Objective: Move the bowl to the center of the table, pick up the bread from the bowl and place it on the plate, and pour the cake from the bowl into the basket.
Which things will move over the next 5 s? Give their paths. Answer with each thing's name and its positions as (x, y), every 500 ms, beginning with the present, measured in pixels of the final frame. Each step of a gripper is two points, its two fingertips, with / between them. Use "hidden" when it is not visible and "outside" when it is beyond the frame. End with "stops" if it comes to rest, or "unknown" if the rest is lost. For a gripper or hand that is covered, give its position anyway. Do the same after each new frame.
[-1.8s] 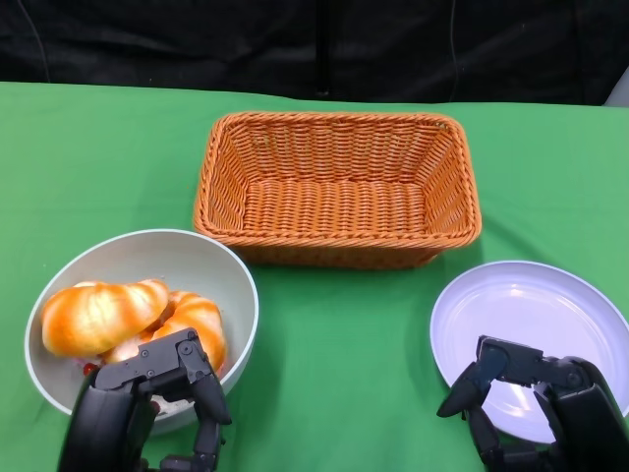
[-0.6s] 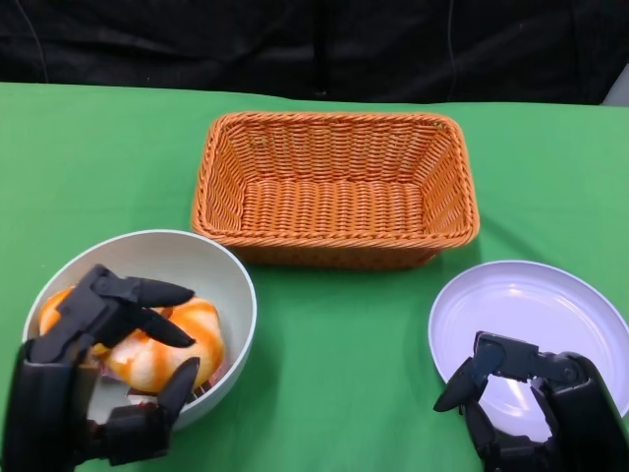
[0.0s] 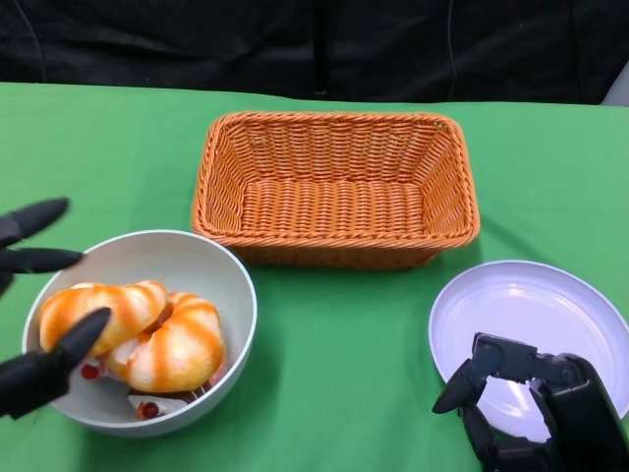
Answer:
pale grey bowl: (142, 332) (142, 332) (142, 332) (142, 332) (168, 333) (219, 337) (262, 344) (295, 353) (328, 362) (328, 362) (311, 347)
oblong croissant bread: (104, 318) (104, 318) (104, 318) (104, 318) (129, 318) (177, 323) (219, 330) (253, 339) (287, 347) (285, 349) (272, 333)
ring-shaped bread: (166, 342) (166, 342) (166, 342) (166, 342) (192, 343) (242, 346) (283, 354) (317, 363) (350, 372) (349, 373) (330, 358)
pink cake slice: (103, 351) (103, 351) (103, 351) (103, 351) (128, 352) (178, 358) (219, 366) (250, 374) (282, 382) (282, 382) (266, 363)
chocolate cake slice: (167, 395) (167, 395) (167, 395) (167, 395) (193, 395) (244, 399) (285, 407) (317, 417) (348, 427) (348, 427) (327, 410)
left gripper: (108, 310)/(69, 203) (69, 303)/(26, 235) (48, 296)/(4, 253) (52, 285)/(26, 259) (73, 273)/(66, 267) (121, 276)/(116, 273) (163, 286)/(160, 282) (195, 296)/(196, 291) (228, 306)/(233, 299) (208, 303)/(201, 289) (199, 306)/(190, 284)
right gripper: (463, 401)/(432, 411) (462, 402)/(432, 412) (461, 403)/(432, 413) (462, 404)/(432, 414) (462, 404)/(432, 413) (444, 388)/(414, 380) (405, 381)/(375, 343) (360, 388)/(330, 317) (316, 394)/(285, 292) (303, 397)/(272, 306) (281, 372)/(254, 305)

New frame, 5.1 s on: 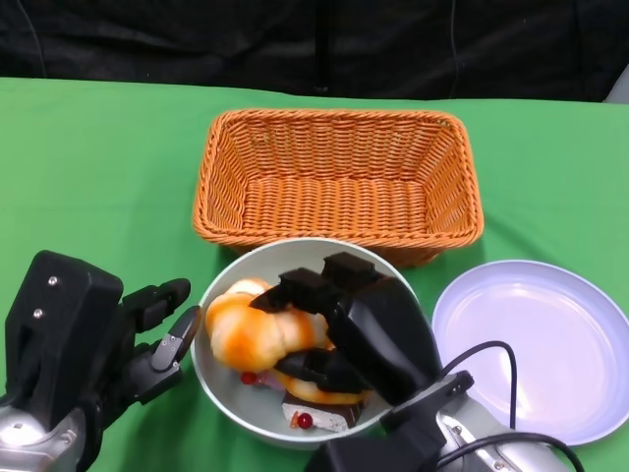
oblong croissant bread: (269, 328) (333, 314) (397, 300) (453, 294) (478, 321) (502, 349) (513, 368) (521, 384) stops
right gripper: (276, 365)/(250, 304) (343, 348)/(316, 288) (410, 330)/(383, 272) (470, 321)/(444, 258) (501, 344)/(480, 256) (531, 366)/(517, 253) (493, 374)/(479, 241) (438, 378)/(424, 227) (360, 394)/(318, 260) (344, 411)/(291, 302) (345, 397)/(296, 321)

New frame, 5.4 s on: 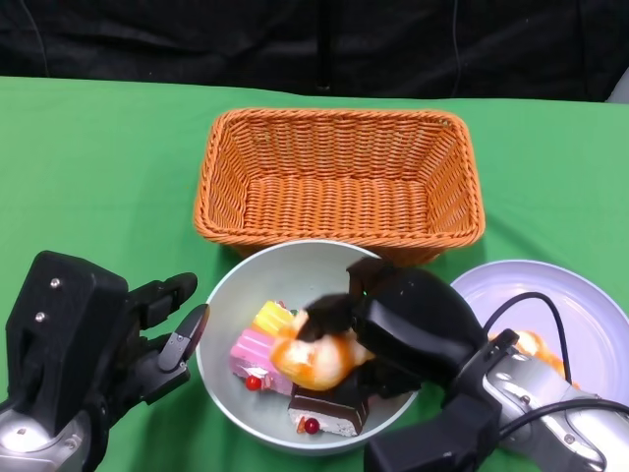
ring-shaped bread: (328, 350) (345, 305) (386, 274) (458, 268) (508, 280) (529, 304) (514, 318) (508, 315) stops
left gripper: (207, 305)/(197, 278) (206, 305)/(197, 278) (204, 305)/(195, 279) (202, 305)/(193, 279) (202, 305)/(193, 280) (201, 308)/(192, 280) (203, 336)/(200, 263) (215, 376)/(223, 273) (240, 410)/(258, 338) (265, 443)/(294, 404) (263, 453)/(305, 421)
right gripper: (346, 385)/(300, 336) (350, 350)/(316, 294) (382, 322)/(358, 265) (451, 310)/(431, 258) (497, 318)/(481, 262) (523, 336)/(506, 259) (519, 361)/(500, 256) (511, 373)/(492, 262) (497, 376)/(476, 272) (482, 379)/(460, 282) (479, 408)/(450, 352)

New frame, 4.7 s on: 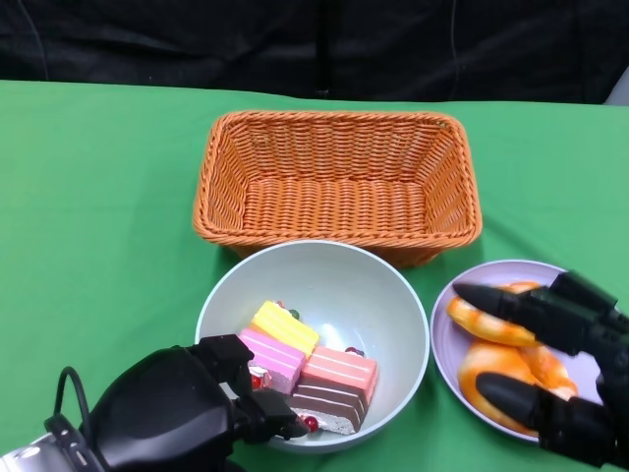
pale grey bowl: (313, 347) (313, 344) (316, 344) (296, 334) (303, 306) (353, 242) (374, 157) (361, 102) (325, 118) (293, 146) (300, 159)
pink cake slice: (267, 362) (269, 358) (271, 355) (252, 356) (251, 347) hidden hidden hidden hidden hidden hidden
yellow cake slice: (285, 329) (288, 325) (291, 323) (270, 320) (271, 305) (286, 284) hidden hidden hidden hidden hidden
salmon-red cake slice: (341, 372) (342, 370) (346, 372) (332, 363) (331, 342) hidden hidden hidden hidden hidden hidden
left gripper: (275, 456)/(308, 430) (255, 450)/(304, 415) (255, 446)/(286, 418) (236, 447)/(272, 389) (246, 419)/(264, 323) (304, 343)/(295, 226) (340, 243)/(304, 147) (337, 150)/(282, 105) (291, 132)/(252, 134) (255, 142)/(231, 156) (259, 171)/(242, 166)
right gripper: (477, 381)/(453, 286) (481, 426)/(448, 396) (487, 417)/(458, 396) (491, 423)/(466, 401) (503, 465)/(472, 467) (498, 470)/(466, 470) (494, 470)/(462, 470) stops

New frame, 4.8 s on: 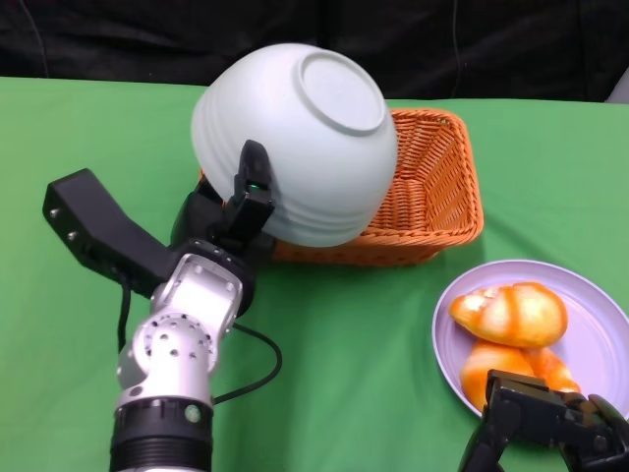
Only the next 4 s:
pale grey bowl: (294, 145) (310, 180) (326, 216) (321, 263) (293, 325) (275, 345) stops
left gripper: (253, 141)/(232, 154) (268, 216)/(257, 184) (284, 291)/(283, 213) (277, 367)/(298, 280) (260, 420)/(289, 376) (239, 453)/(297, 408) (284, 439)/(330, 369) (276, 382)/(315, 376) (245, 416)/(273, 443)
right gripper: (491, 470)/(459, 470) (493, 470)/(460, 470) (494, 470)/(461, 470) (496, 470)/(464, 470) (499, 470)/(466, 470) (498, 470)/(466, 470) (485, 465)/(455, 470) (458, 441)/(427, 454) (439, 431)/(406, 444)

